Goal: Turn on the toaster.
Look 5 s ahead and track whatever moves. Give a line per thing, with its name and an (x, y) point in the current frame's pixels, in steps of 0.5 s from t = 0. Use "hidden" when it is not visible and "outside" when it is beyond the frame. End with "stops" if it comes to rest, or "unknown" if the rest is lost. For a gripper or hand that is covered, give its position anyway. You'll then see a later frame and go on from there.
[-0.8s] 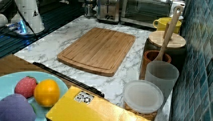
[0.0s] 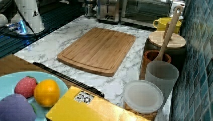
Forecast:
toaster lever: (107, 4) (107, 4) (107, 4) (107, 4) (107, 4) (107, 4) (107, 4) (107, 4) (107, 4) (107, 5) (107, 9)

